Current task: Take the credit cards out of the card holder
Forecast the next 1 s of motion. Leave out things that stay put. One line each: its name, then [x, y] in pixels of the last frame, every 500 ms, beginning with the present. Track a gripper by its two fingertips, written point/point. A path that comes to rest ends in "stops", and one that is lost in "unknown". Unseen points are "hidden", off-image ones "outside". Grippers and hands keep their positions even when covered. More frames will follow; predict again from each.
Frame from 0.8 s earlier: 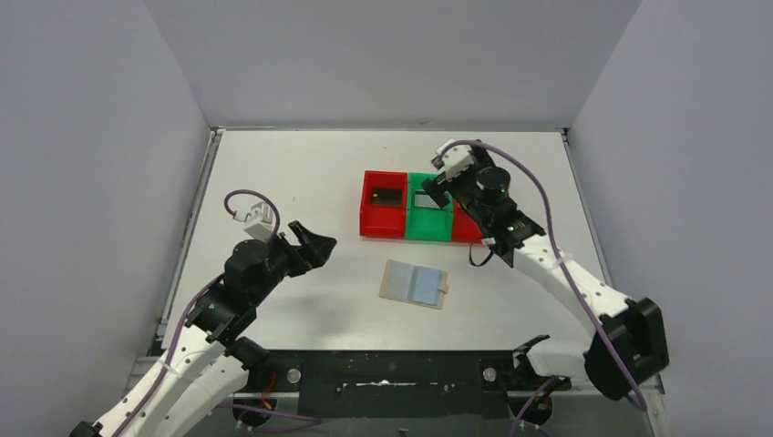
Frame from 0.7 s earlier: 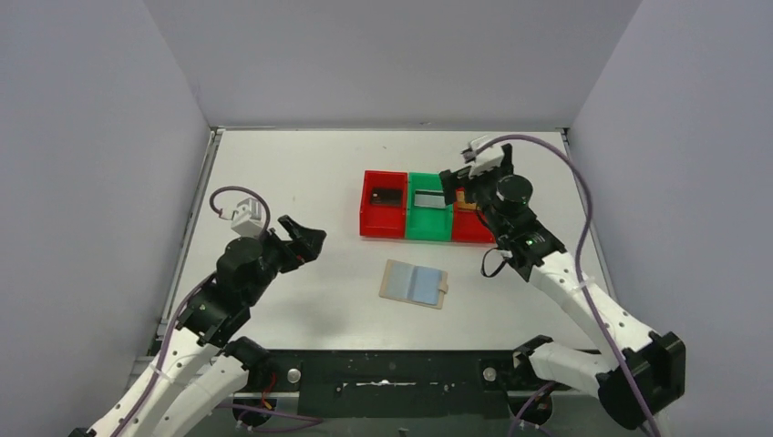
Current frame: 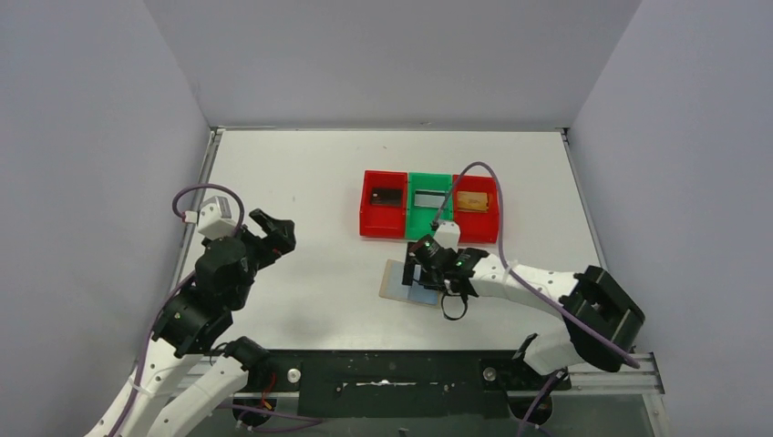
open tan card holder with blue sleeves: [413, 284] [406, 289] [399, 293]
robot's right gripper: [409, 277]/[442, 281] [395, 275]/[428, 278] [376, 288]/[410, 284]

